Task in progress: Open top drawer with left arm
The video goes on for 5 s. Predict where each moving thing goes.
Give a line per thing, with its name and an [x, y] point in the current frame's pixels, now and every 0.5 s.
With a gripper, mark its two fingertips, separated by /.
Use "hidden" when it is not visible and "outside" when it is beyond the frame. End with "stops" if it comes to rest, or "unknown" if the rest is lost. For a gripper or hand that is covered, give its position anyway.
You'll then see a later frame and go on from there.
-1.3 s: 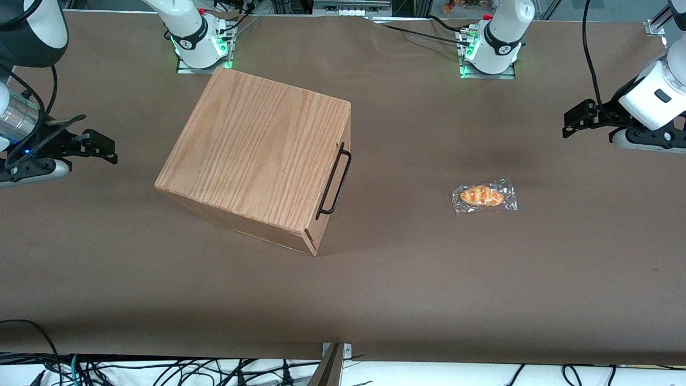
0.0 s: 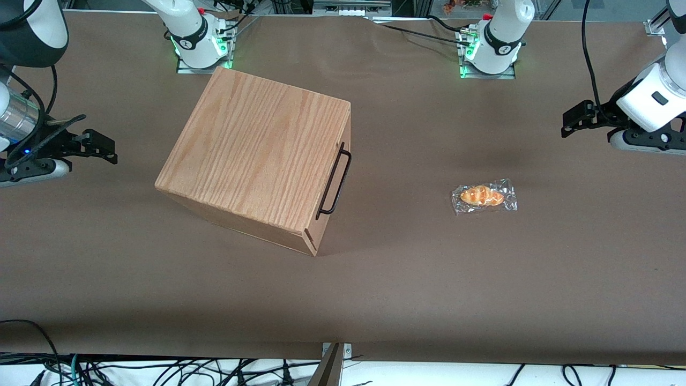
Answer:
wooden top drawer with black handle: [278, 164] [278, 164] [278, 164] [278, 164] [278, 164] [278, 164] [278, 164] [283, 166] [299, 170] [315, 175] [326, 178]
gripper: [564, 133]/[607, 137] [561, 134]/[604, 138] [521, 126]/[560, 135] [441, 147]/[477, 164] [374, 179]/[408, 191] [342, 188]/[374, 201] [336, 183]/[367, 198] [337, 186]/[367, 200] [352, 193]/[382, 205] [375, 200]/[405, 212] [384, 202]/[415, 214]

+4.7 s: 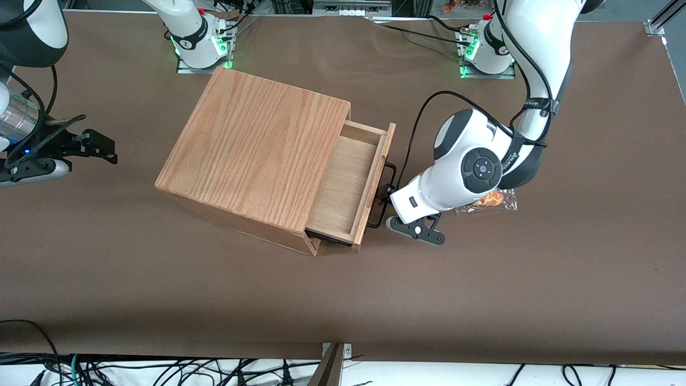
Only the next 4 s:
wooden top drawer with black handle: [323, 177] [330, 179] [344, 183] stops
gripper: [380, 202]/[411, 214] [388, 203]/[418, 215] [401, 208]/[432, 220] [400, 207]/[430, 220] [397, 196]/[428, 211] [432, 180]/[465, 194] [513, 170]/[551, 180] [536, 142]/[579, 151] [541, 132]/[585, 140]

